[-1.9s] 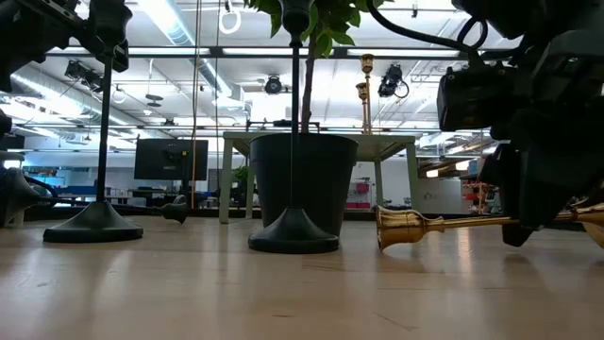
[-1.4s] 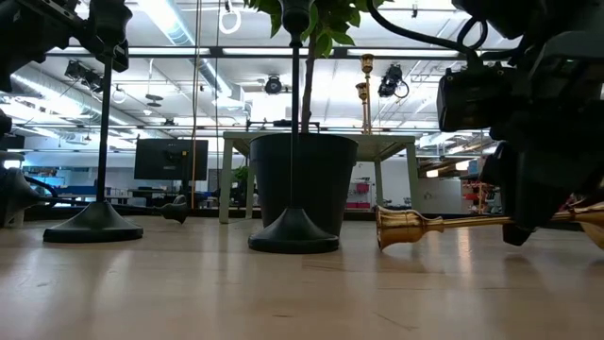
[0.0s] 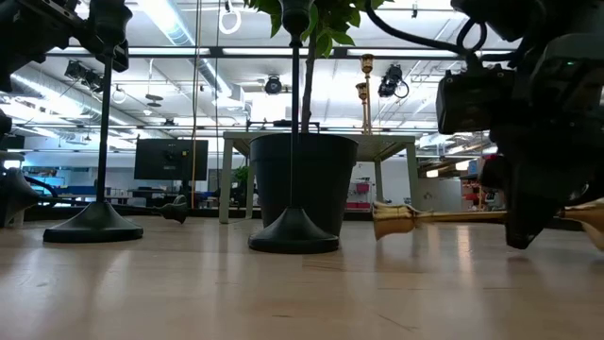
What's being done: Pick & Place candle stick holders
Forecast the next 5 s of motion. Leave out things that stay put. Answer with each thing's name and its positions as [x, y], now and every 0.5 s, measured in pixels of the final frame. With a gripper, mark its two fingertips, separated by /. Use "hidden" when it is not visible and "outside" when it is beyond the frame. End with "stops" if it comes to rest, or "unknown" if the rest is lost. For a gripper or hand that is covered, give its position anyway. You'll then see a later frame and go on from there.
gold candlestick holder: [501, 218] [498, 173] [466, 113] [448, 94] [442, 62] [438, 45] [420, 39] [406, 45] [395, 56] [387, 77] [381, 88]
robot's right gripper: [521, 235]/[520, 235] [504, 189]/[504, 190] [466, 132]/[466, 132] [443, 114]/[443, 114] [434, 74]/[434, 74] [425, 60]/[426, 60] [408, 52]/[408, 52] [396, 49]/[396, 49] [384, 67]/[384, 68] [378, 84]/[378, 84] [369, 93]/[369, 93]

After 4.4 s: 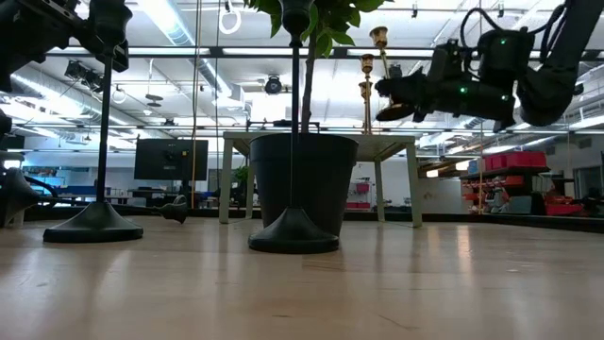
gold candlestick holder: [388, 75] [383, 87] [373, 93] stops
robot's right gripper: [377, 84]/[377, 84] [373, 97]/[373, 97] [363, 104]/[363, 104] [361, 105]/[361, 105] [359, 106]/[359, 107] [358, 114]/[358, 115] [358, 113]/[358, 115] [365, 113]/[365, 115] [365, 111]/[365, 115] [373, 100]/[372, 106] [402, 92]/[401, 99]

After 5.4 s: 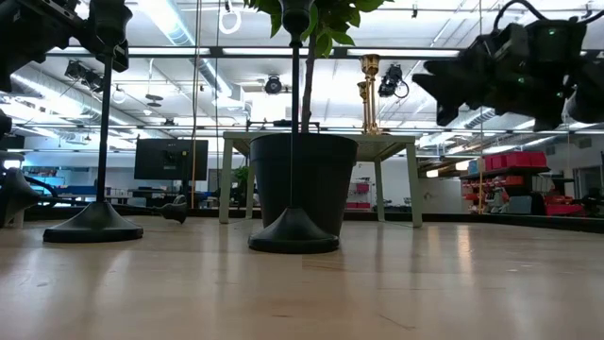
black candlestick holder: [93, 204] [93, 204] [93, 204] [93, 204] [93, 204] [93, 204] [93, 204] [93, 204] [95, 200] [100, 189] [108, 171]
robot's left gripper: [136, 9]/outside [136, 9]/outside [150, 19]/outside [152, 110]/[155, 96] [105, 167]/[114, 164] [83, 194]/[96, 194] [84, 213]/[96, 216] [82, 226]/[93, 230] [88, 228]/[89, 229] [91, 226]/[92, 226] [113, 196]/[113, 196]
robot's right gripper: [422, 68]/[414, 78] [441, 49]/[427, 62] [468, 44]/[450, 62] [478, 39]/[460, 59] [481, 37]/[462, 58] [481, 37]/[462, 58] [481, 37]/[462, 58] [481, 37]/[462, 58] [476, 40]/[458, 60] [476, 42]/[458, 62] [476, 47]/[458, 67]

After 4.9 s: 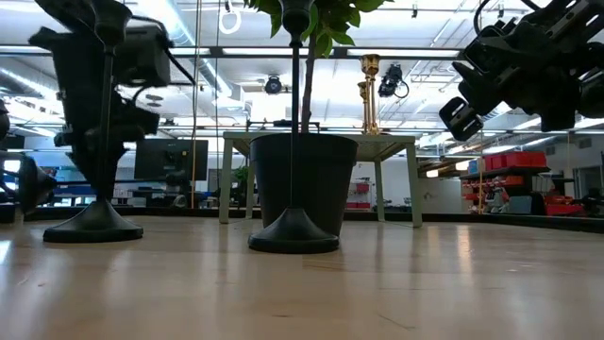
black candlestick holder: [104, 181] [123, 144] [147, 106] [175, 76] [196, 64] [218, 71] [245, 86] [263, 98] [268, 102] stops
robot's left gripper: [107, 206]/[107, 206] [132, 167]/[132, 167] [160, 124]/[160, 124] [186, 97]/[186, 97] [205, 82]/[205, 82] [231, 83]/[231, 83] [253, 102]/[253, 102] [271, 116]/[271, 116] [275, 121]/[275, 121] stops
robot's right gripper: [476, 47]/[458, 67] [472, 49]/[455, 69] [472, 49]/[455, 69] [472, 49]/[455, 69] [472, 49]/[455, 69] [470, 50]/[453, 69] [466, 51]/[450, 71] [454, 56]/[440, 74] stops

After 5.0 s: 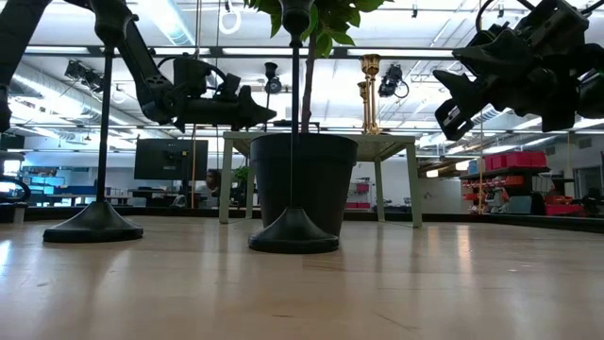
robot's left gripper: [274, 122]/[275, 122] [273, 126]/[275, 124] [270, 128]/[274, 124] [269, 129]/[273, 124] [266, 124]/[269, 119] [247, 126]/[250, 122] [213, 117]/[213, 107] [194, 105]/[193, 93] [150, 128]/[144, 112] [124, 124]/[112, 107] [122, 124]/[105, 108]

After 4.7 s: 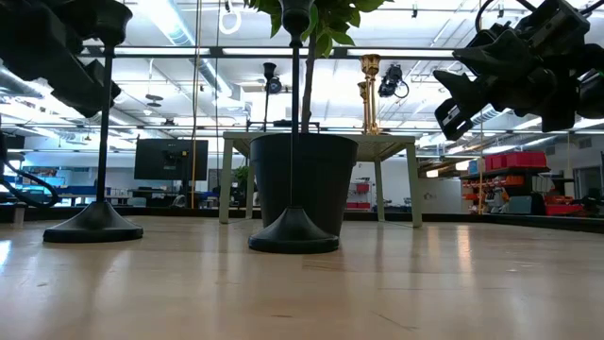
black candlestick holder: [104, 123] [104, 123] [104, 123] [104, 123] [104, 123] [108, 119] [126, 93] [161, 46] [191, 43] [217, 46] [238, 67]
robot's left gripper: [119, 119]/[105, 103] [129, 126]/[112, 110] [141, 128]/[127, 115] [143, 129]/[129, 116] [139, 127]/[132, 120] [139, 124]/[139, 123] [157, 95]/[157, 95] [186, 39]/[186, 39] [208, 39]/[208, 39] [222, 52]/[222, 52] [247, 75]/[247, 75]

